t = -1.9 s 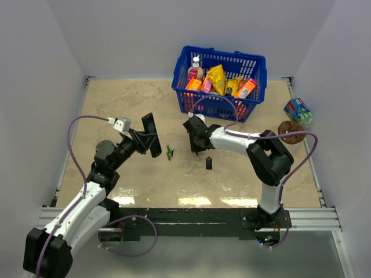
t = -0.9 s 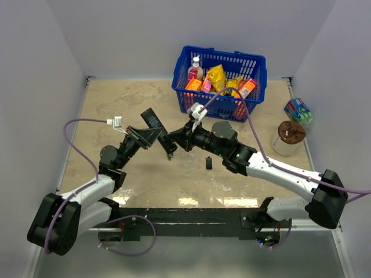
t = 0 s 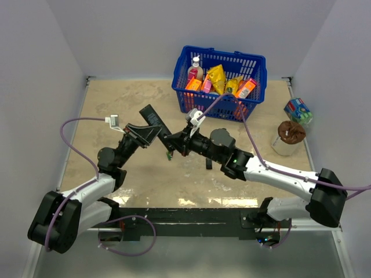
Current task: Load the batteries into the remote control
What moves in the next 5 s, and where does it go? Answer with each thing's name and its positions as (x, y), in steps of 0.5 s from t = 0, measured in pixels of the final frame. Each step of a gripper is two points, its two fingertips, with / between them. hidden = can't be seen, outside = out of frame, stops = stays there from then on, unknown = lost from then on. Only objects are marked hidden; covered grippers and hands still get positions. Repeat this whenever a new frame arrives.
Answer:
black remote control: (158, 128) (157, 125) (158, 125) (159, 125) (159, 125) (159, 125) (160, 124) (162, 123) stops
robot's left gripper: (162, 125)/(162, 125) (162, 122)/(162, 123) (162, 121)/(163, 122) (163, 121)/(164, 122) (164, 122)/(164, 122) (164, 122)/(164, 122) (164, 122)/(164, 122) (165, 121)/(165, 121) (167, 118)/(167, 119) stops
robot's right gripper: (166, 138)/(166, 137) (167, 136)/(167, 136) (167, 136)/(167, 136) (168, 136)/(168, 136) (168, 137)/(169, 135) (167, 139)/(169, 136) (167, 141)/(172, 134) (171, 142)/(183, 120) (173, 149)/(174, 126) (168, 145)/(166, 135) (169, 139)/(168, 133)

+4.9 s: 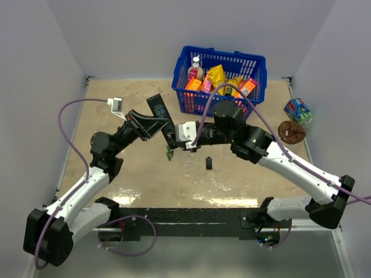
black remote control: (163, 121) (164, 122) (165, 122) (162, 121) (161, 121) (159, 119) (157, 119) (154, 118) (152, 116) (151, 118) (151, 121)
black battery: (171, 139) (171, 140) (172, 140) (171, 139) (170, 139) (168, 137) (167, 136) (165, 134) (163, 132) (162, 134) (161, 137)
robot's left gripper: (168, 118)/(168, 119) (169, 119)/(169, 119) (169, 119)/(169, 119) (166, 118)/(166, 119) (164, 117)/(164, 118) (164, 116)/(164, 116) (162, 115)/(162, 115) (158, 115)/(159, 115) (155, 112)/(155, 112) (154, 115)/(155, 116) (155, 118)/(157, 119)
robot's right gripper: (168, 141)/(168, 134) (168, 138)/(167, 132) (167, 137)/(167, 134) (165, 137)/(165, 136) (165, 135)/(165, 135) (164, 137)/(165, 133) (162, 144)/(163, 131) (157, 147)/(160, 132) (153, 149)/(156, 132) (159, 155)/(161, 137) (169, 147)/(180, 127)

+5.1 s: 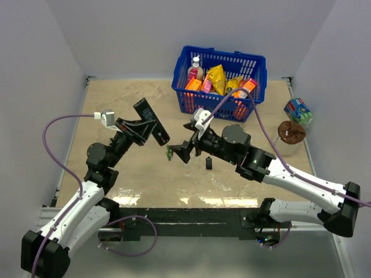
black remote control: (151, 122) (137, 128) (134, 131) stops
black battery: (161, 137) (143, 142) (139, 145) stops
black battery: (172, 153) hidden hidden (172, 153) (172, 153) (173, 154) (174, 157) (178, 163) (183, 173) hidden (191, 197)
robot's left gripper: (154, 119)/(156, 119) (136, 125)/(138, 126) (135, 130)/(137, 130) stops
robot's right gripper: (170, 146)/(183, 126) (175, 156)/(190, 148) (172, 155)/(179, 153) (173, 149)/(178, 148) (173, 146)/(177, 146) (172, 147)/(176, 147) (175, 149)/(176, 149) (187, 157)/(190, 157) (182, 164)/(184, 154) (189, 182)/(186, 171) (194, 199)/(190, 189)

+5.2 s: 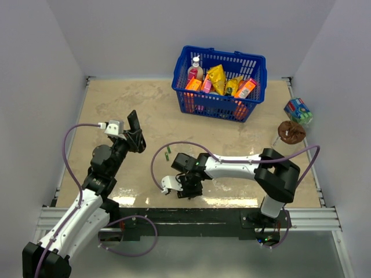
black remote control: (137, 131) (137, 131) (137, 131) (137, 131) (137, 132) (137, 133) (137, 133) (139, 133) (143, 134) (150, 134) (155, 133)
black battery: (141, 145) (141, 145) (141, 145) (141, 145) (141, 146) (141, 147) (141, 147) (143, 147) (148, 148) (156, 148) (163, 148)
black battery: (191, 197) hidden hidden hidden hidden hidden hidden hidden hidden hidden (173, 151)
robot's left gripper: (137, 129)/(140, 129) (137, 129)/(140, 129) (137, 129)/(140, 129) (137, 129)/(140, 129) (138, 129)/(140, 129) (138, 130)/(140, 130) (138, 130)/(141, 130) (139, 130)/(141, 131) (145, 132)/(147, 132) (153, 130)/(155, 131) (158, 130)/(159, 130)
robot's right gripper: (193, 197)/(191, 190) (191, 195)/(189, 190) (189, 199)/(185, 190) (185, 196)/(185, 196) (184, 171)/(184, 171) (186, 168)/(189, 165) (187, 168)/(191, 166) (189, 170)/(192, 168) (192, 172)/(192, 172) (183, 157)/(183, 157) (175, 153)/(175, 153)

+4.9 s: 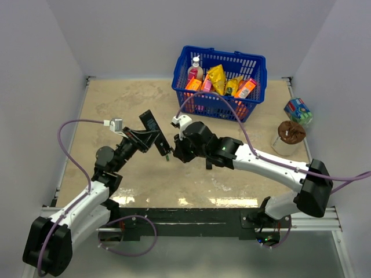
black remote control: (155, 133) (157, 135) (158, 137) (160, 139) (161, 140) (161, 141) (160, 141) (159, 143) (160, 144) stops
black battery: (162, 148) (164, 150) (165, 152) (167, 154) (169, 155) (169, 156) (169, 156) stops
robot's left gripper: (158, 130)/(159, 130) (161, 133)/(162, 133) (161, 134)/(163, 134) (163, 136)/(164, 136) (165, 138)/(165, 138) (164, 138)/(165, 137) (164, 138)/(165, 138) (163, 139)/(163, 138) stops
robot's right gripper: (175, 153)/(175, 153) (172, 152)/(172, 152) (173, 155)/(173, 155) (173, 156)/(173, 156) (175, 156)/(176, 156) (175, 155)/(176, 155) (174, 157)/(177, 155) (172, 158)/(177, 154) (174, 155)/(180, 151) (173, 154)/(181, 148) (171, 147)/(182, 136)

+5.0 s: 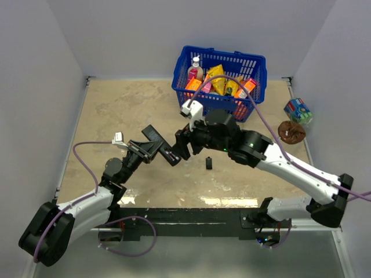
black remote control: (162, 145) (164, 140) (165, 140) (165, 139) stops
black battery: (172, 158) (174, 154) (174, 154) (174, 153) stops
robot's left gripper: (163, 141)/(163, 140) (166, 136)/(165, 135) (166, 136)/(166, 135) (167, 135)/(166, 134) stops
robot's right gripper: (172, 147)/(183, 135) (183, 157)/(189, 142) (180, 158)/(184, 144) (180, 157)/(183, 146) (179, 157)/(181, 149) (178, 160)/(181, 146) (182, 160)/(188, 141) (183, 152)/(191, 137) (180, 154)/(184, 143) (180, 155)/(183, 146) (179, 153)/(182, 147)

